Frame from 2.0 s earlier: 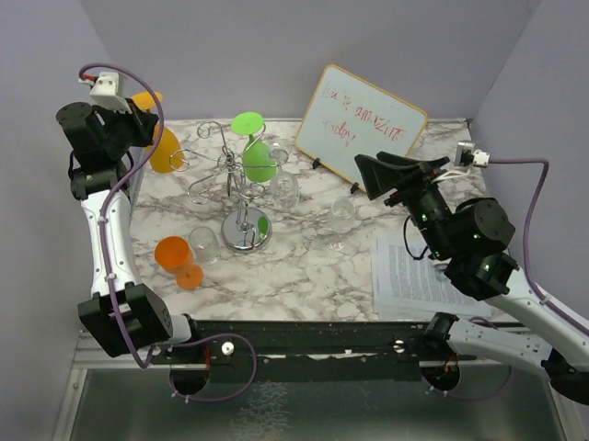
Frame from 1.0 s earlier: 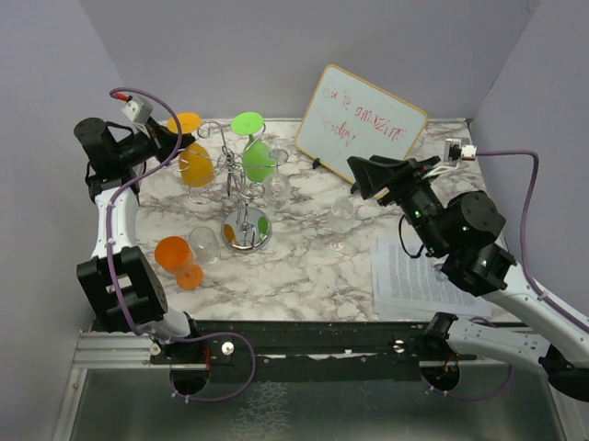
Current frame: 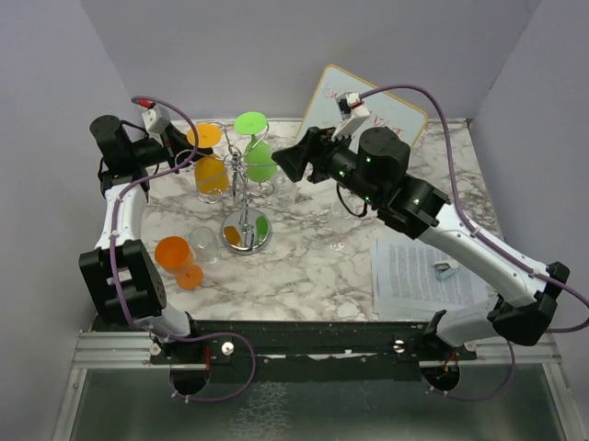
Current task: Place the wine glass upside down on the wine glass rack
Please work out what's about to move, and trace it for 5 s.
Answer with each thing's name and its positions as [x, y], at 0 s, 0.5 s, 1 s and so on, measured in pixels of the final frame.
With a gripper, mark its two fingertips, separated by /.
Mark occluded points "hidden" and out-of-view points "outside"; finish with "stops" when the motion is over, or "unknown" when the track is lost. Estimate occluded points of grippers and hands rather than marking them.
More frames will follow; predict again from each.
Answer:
robot's left gripper: [212, 147]/[212, 147] [213, 146]/[213, 146] [213, 147]/[213, 147] [219, 145]/[219, 146] [219, 142]/[219, 143] [218, 141]/[218, 141] [212, 136]/[212, 136] [199, 139]/[200, 139] [197, 150]/[206, 159] [176, 147]/[193, 160] [128, 156]/[157, 151]
robot's right gripper: [273, 155]/[295, 150] [236, 151]/[254, 138] [233, 155]/[234, 153] [235, 153]/[236, 152] [238, 147]/[238, 146] [239, 150]/[239, 149] [239, 149]/[239, 149] [233, 156]/[234, 155] [234, 157]/[235, 157] [232, 158]/[238, 154] [232, 160]/[249, 149]

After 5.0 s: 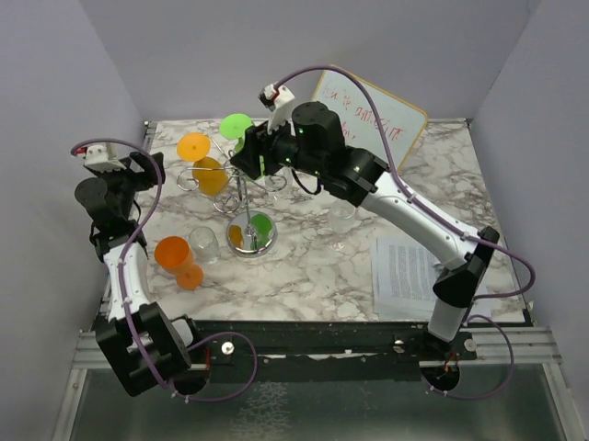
orange wine glass: [179, 262] [179, 262] [179, 262] [177, 266] [147, 228] [113, 179] [150, 129] [204, 98] [265, 113] [316, 127] [320, 141]
robot's left gripper: [129, 156]/[158, 151] [120, 189]/[144, 171] [162, 227]/[174, 218] [184, 258]/[197, 249] [176, 244]/[176, 244] [129, 186]/[129, 186] [133, 107]/[133, 107] [181, 88]/[181, 88] [245, 79]/[245, 79] [295, 125]/[295, 125] [303, 142]/[303, 142]
robot's right gripper: [232, 160]/[249, 149] [296, 170]/[317, 161] [322, 194]/[343, 187] [327, 201]/[348, 196] [328, 201]/[349, 197] [330, 200]/[350, 197] [325, 197]/[347, 195] [315, 178]/[332, 175] [298, 152]/[309, 149] [327, 126]/[330, 123] [344, 124]/[343, 123]

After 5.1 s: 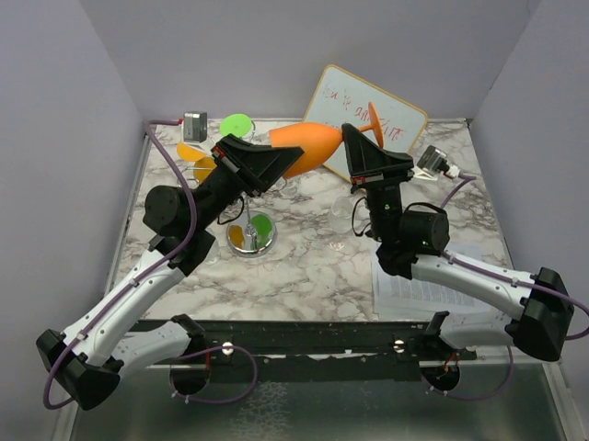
orange wine glass: [321, 144] [340, 160] [347, 194] [315, 222] [305, 217] [298, 214] [303, 215] [307, 207] [301, 189] [289, 181] [279, 182]
robot's left gripper: [300, 144]/[300, 145] [279, 157]/[281, 171] [272, 168]/[279, 179] [286, 193]/[291, 196] [268, 193]/[277, 194] [286, 197]/[293, 194] [290, 194]/[291, 193] [297, 189]/[297, 189] [295, 172]/[295, 172] [277, 161]/[277, 161] [266, 163]/[266, 163]
robot's right gripper: [346, 124]/[346, 123] [369, 133]/[370, 133] [354, 177]/[355, 176] [303, 216]/[304, 214] [294, 204]/[295, 203] [289, 201]/[290, 200] [294, 209]/[295, 208] [298, 216]/[309, 197] [339, 226]/[355, 203] [356, 226]/[371, 206] [368, 224]/[383, 205]

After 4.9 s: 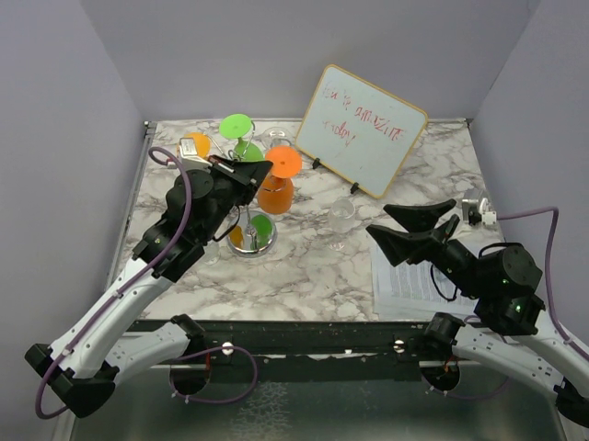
orange wine glass: [279, 180] [279, 186] [279, 192] [279, 197] [276, 205] [281, 198] stops
clear wine glass: [341, 221] [341, 221] [341, 221] [341, 221] [341, 221] [341, 221] [341, 221] [342, 217] [343, 214] [355, 199] [385, 172]
robot's left gripper: [269, 162]/[269, 162] [255, 164]/[255, 164] [261, 174]/[261, 174] [275, 180]/[275, 180] [271, 180]/[278, 173] [255, 191]/[270, 179] [244, 197]/[262, 198] [239, 197]/[258, 200] [242, 197]/[262, 200] [281, 182]/[296, 182] [305, 163]/[318, 152]
robot's right gripper: [368, 224]/[383, 205] [365, 225]/[381, 207] [361, 223]/[377, 207] [360, 217]/[378, 205] [361, 216]/[379, 205] [356, 215]/[377, 209] [329, 212]/[347, 209] [326, 213]/[338, 210] [330, 209]/[331, 208] [351, 196]/[352, 195] [405, 171]/[406, 171]

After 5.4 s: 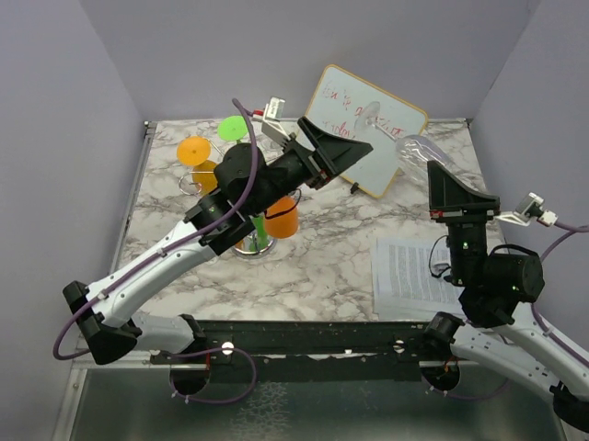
clear wine glass: [410, 149] [407, 150] [400, 151] [395, 152] [374, 167] [372, 197] [374, 226] [372, 234] [370, 232] [375, 224] [354, 228]
robot's left gripper: [352, 155]/[367, 142] [368, 133]/[385, 117] [375, 120]/[381, 115] [381, 113]/[381, 112] [373, 133]/[374, 133] [380, 164]/[380, 165] [393, 202]/[393, 202] [393, 213]/[393, 213] [387, 206]/[391, 217] [352, 201]/[362, 212] [309, 173]/[325, 176]
robot's right gripper: [431, 159]/[431, 159] [432, 162]/[432, 162] [430, 165]/[429, 165] [436, 177]/[429, 175] [406, 210]/[411, 210] [412, 219]/[426, 207] [376, 217]/[381, 209] [367, 222]/[369, 217] [366, 217]/[367, 216] [373, 210]/[374, 209] [351, 225]/[351, 223]

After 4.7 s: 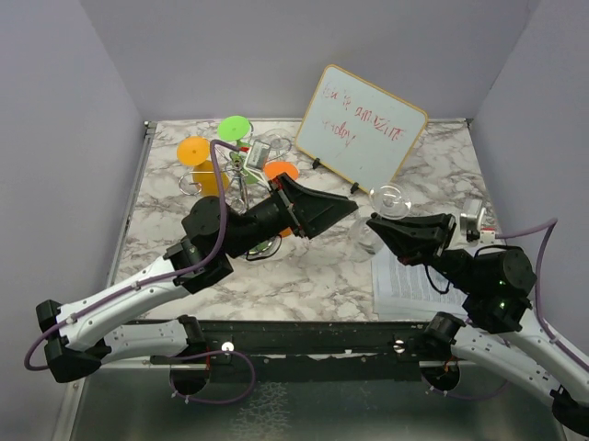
clear wine glass: [377, 221] [342, 231] [302, 238] [263, 234] [244, 223] [234, 223] [232, 236] [237, 237] [239, 227] stops
robot's left gripper: [348, 197]/[356, 202] [277, 154]/[297, 158] [188, 153]/[225, 147] [168, 166]/[205, 159] [168, 169]/[205, 163] [170, 175]/[207, 170] [167, 179]/[202, 174] [158, 189]/[192, 182] [151, 211]/[182, 203] [150, 226]/[179, 217] [158, 239]/[174, 233]
robot's right gripper: [370, 215]/[370, 213] [336, 230]/[336, 229] [295, 234]/[295, 233] [257, 222]/[257, 221] [240, 212]/[241, 211] [230, 212]/[230, 212] [222, 227]/[222, 226] [231, 228]/[231, 227] [232, 229]/[240, 217] [231, 238]/[248, 213] [247, 255]/[257, 228]

